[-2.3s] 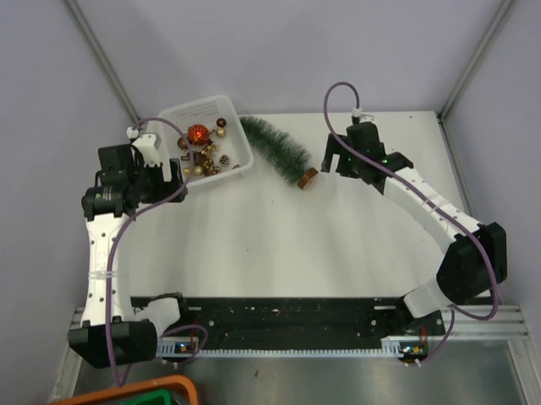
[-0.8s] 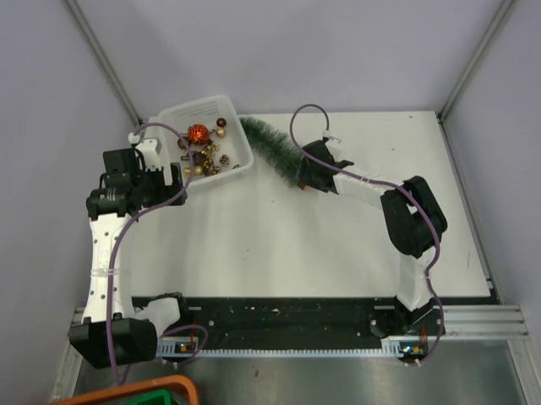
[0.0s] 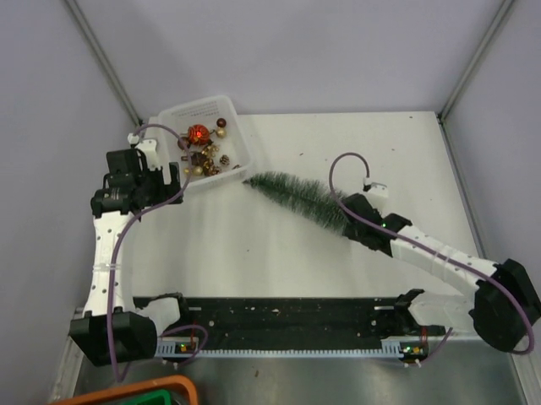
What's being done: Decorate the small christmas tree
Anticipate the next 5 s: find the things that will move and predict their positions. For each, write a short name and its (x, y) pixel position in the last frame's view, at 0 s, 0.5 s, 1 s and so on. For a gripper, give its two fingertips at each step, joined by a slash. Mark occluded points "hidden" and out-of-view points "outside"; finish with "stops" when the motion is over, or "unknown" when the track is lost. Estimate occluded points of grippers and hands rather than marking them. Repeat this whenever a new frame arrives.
small green christmas tree: (304, 201) (295, 224) (288, 242) stops
white basket of ornaments: (205, 142) (205, 142) (205, 142) (205, 142) (208, 143) (216, 150) (224, 152) (233, 154) (244, 157) (268, 164) (270, 165)
wire string lights with battery box: hidden hidden hidden hidden hidden hidden hidden hidden (247, 196) (287, 198) (292, 198)
robot's left gripper: (150, 196)/(181, 194) (157, 192)/(187, 191) (159, 187)/(188, 185) (187, 171)/(214, 174) (222, 166)/(238, 171) (248, 159)/(266, 168) (254, 138)/(279, 149) (194, 161)/(222, 168) (194, 175)/(221, 183) (200, 179)/(226, 188) (212, 147)/(236, 159)
robot's right gripper: (350, 228)/(356, 230) (339, 261)/(347, 263) (320, 239)/(346, 243) (326, 187)/(352, 193) (324, 186)/(348, 192) (333, 191)/(357, 198) (319, 192)/(342, 199) (276, 162)/(294, 170) (289, 173)/(301, 177) (324, 165)/(345, 169) (330, 146)/(353, 152)

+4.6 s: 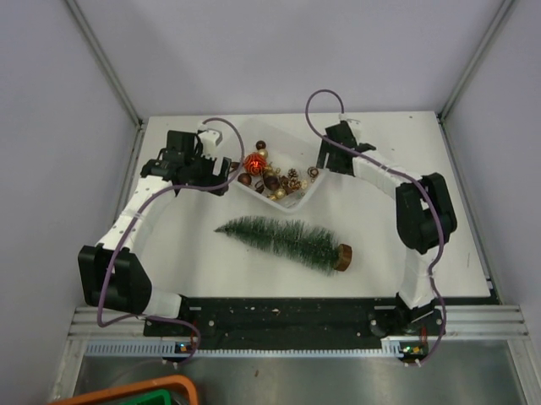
wire string lights with battery box: (292, 198) (292, 198) (292, 198) (292, 198) (290, 198) (279, 186) (268, 180) (254, 188) (243, 194) (247, 184) (250, 208)
robot's left gripper: (200, 180)/(226, 188) (214, 141)/(238, 154) (233, 140)/(250, 158) (238, 147)/(243, 154) (245, 132)/(245, 132) (246, 90)/(246, 90) (244, 77)/(244, 77) (226, 48)/(226, 48) (216, 43)/(216, 43) (203, 50)/(203, 50) (211, 49)/(211, 49)
robot's right gripper: (324, 165)/(347, 169) (330, 148)/(353, 154) (327, 169)/(348, 173) (326, 167)/(346, 170) (328, 165)/(345, 168) (316, 172)/(337, 172) (286, 189)/(307, 181) (272, 179)/(293, 170) (265, 188)/(286, 178) (276, 196)/(296, 187) (243, 172)/(249, 169)

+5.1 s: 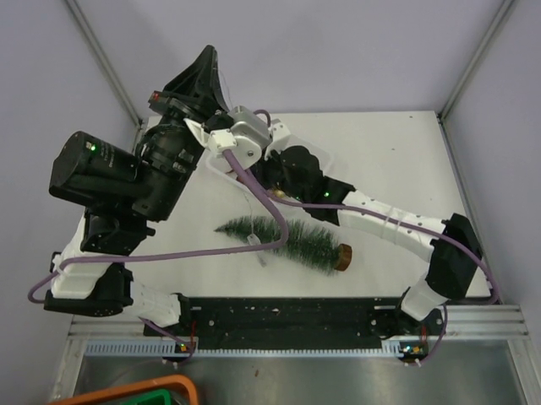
wire string lights with battery box: (250, 215) (234, 196) (226, 207) (227, 232) (235, 210) (199, 221) (174, 216) (167, 216) (218, 256) (240, 255) (231, 260)
robot's left gripper: (208, 48)/(208, 48) (177, 30)/(177, 30) (172, 35)/(172, 35) (190, 86)/(190, 86) (178, 92)/(178, 92) (137, 79)/(137, 79) (82, 87)/(82, 87) (108, 127)/(108, 127) (163, 150)/(163, 150) (192, 166)/(192, 166) (198, 180)/(198, 180)
robot's right gripper: (242, 170)/(242, 170) (211, 98)/(211, 98) (165, 210)/(178, 199) (238, 200)/(259, 190) (273, 236)/(294, 225) (305, 230)/(328, 219) (253, 219)/(274, 208) (274, 218)/(299, 209) (342, 257)/(369, 257) (345, 265)/(364, 266) (350, 254)/(357, 254)

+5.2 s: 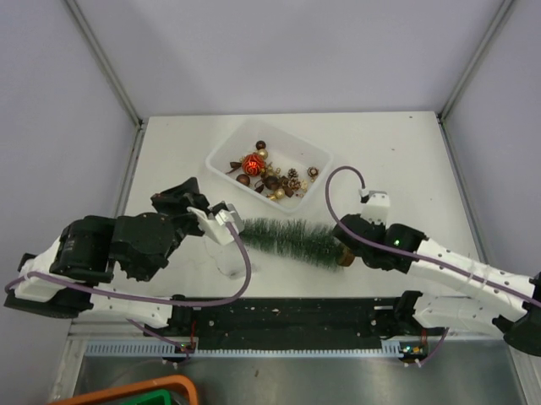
wire string lights with battery box: (228, 262) (233, 260) (237, 257) (239, 254) (244, 251) (251, 255) (272, 256) (292, 258) (299, 269) stops
robot's left gripper: (192, 179)/(193, 180) (194, 175)/(195, 177) (210, 165)/(211, 168) (212, 154)/(213, 156) (210, 151)/(212, 153) (192, 151)/(195, 156) (155, 146)/(156, 147) (159, 155)/(159, 155) (165, 153)/(165, 153) (165, 150)/(165, 150) (162, 145)/(162, 145)
robot's right gripper: (358, 240)/(360, 240) (341, 227)/(360, 227) (257, 209)/(277, 202) (244, 231)/(258, 214) (217, 210)/(222, 205) (264, 207)/(264, 207) (318, 209)/(318, 209) (319, 220)/(320, 220) (308, 243)/(331, 236) (337, 253)/(363, 255) (350, 252)/(367, 256)

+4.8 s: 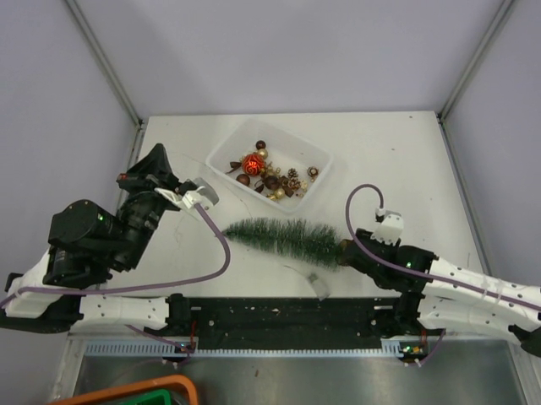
small green christmas tree: (291, 241) (283, 236) (282, 235) (280, 233) (268, 240) (259, 251) (253, 265) (247, 277) (245, 274) (273, 258) (274, 257)
wire string lights with battery box: (300, 272) (300, 272) (300, 272) (300, 272) (300, 270) (297, 265) (294, 257) (291, 249) (290, 250) (305, 252) (314, 247)
robot's left gripper: (162, 146)/(162, 146) (162, 144)/(162, 144) (161, 144)/(161, 144) (161, 140)/(161, 140) (175, 132)/(175, 132) (180, 111)/(180, 111) (216, 75)/(216, 75) (211, 51)/(211, 51) (264, 38)/(264, 38) (256, 45)/(256, 45) (254, 42)/(254, 42)
robot's right gripper: (353, 252)/(371, 256) (341, 250)/(357, 254) (338, 248)/(353, 252) (339, 248)/(345, 249) (326, 247)/(332, 248) (319, 258)/(325, 257) (315, 266)/(320, 265) (313, 272)/(317, 270) (310, 277)/(314, 275) (344, 256)/(349, 255) (337, 261)/(342, 260)

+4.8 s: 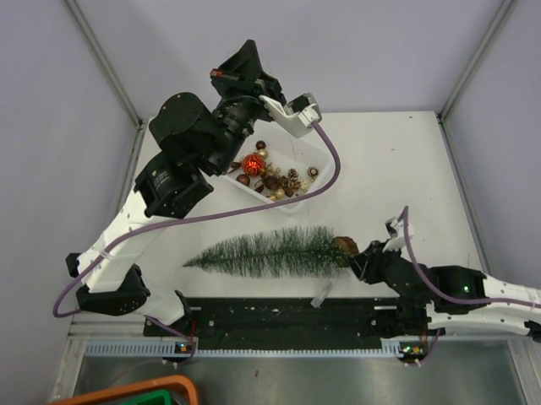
small green christmas tree: (274, 253) (273, 266) (272, 277) (272, 279) (272, 281) (275, 298) (271, 315) (273, 327) (287, 331) (327, 247) (355, 173)
wire string lights with battery box: (314, 248) (314, 246) (314, 244) (314, 243) (314, 241) (313, 243) (308, 250) (312, 253) hidden (370, 272) (384, 256)
robot's left gripper: (250, 43)/(250, 43) (256, 41)/(256, 41) (257, 40)/(257, 40) (252, 35)/(252, 35) (253, 36)/(253, 36) (252, 35)/(252, 35) (264, 33)/(264, 33) (247, 40)/(247, 40) (204, 73)/(204, 73) (180, 94)/(180, 94) (171, 127)/(171, 127)
robot's right gripper: (347, 256)/(352, 255) (332, 264)/(337, 263) (349, 258)/(354, 256) (339, 275)/(344, 274) (347, 270)/(353, 269) (351, 270)/(356, 268) (334, 288)/(338, 286) (337, 285)/(340, 283) (352, 269)/(352, 265) (387, 241)/(385, 239) (402, 185)/(402, 186)

